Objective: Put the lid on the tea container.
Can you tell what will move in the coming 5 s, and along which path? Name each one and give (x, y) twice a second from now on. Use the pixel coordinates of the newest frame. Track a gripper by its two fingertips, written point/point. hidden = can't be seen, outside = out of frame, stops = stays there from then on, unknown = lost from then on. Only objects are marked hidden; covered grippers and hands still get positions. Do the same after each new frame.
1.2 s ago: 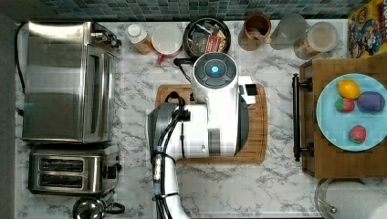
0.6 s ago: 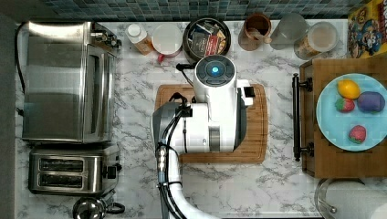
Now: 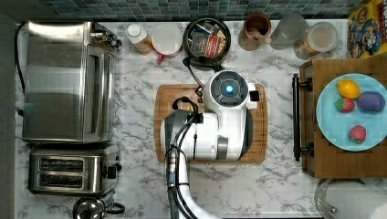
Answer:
round wooden lid: (214, 106) (213, 98) (211, 86) (209, 73) (209, 54) (211, 39) (208, 37) stops
gripper: (222, 110)/(211, 101) (223, 102)/(212, 94) (221, 96)/(209, 89) (218, 81)/(206, 73) (217, 62)/(205, 53) (224, 43)/(213, 34) (220, 49)/(209, 40) (209, 45)/(198, 37) (213, 42)/(202, 34) (212, 40)/(201, 32) (215, 41)/(204, 33)

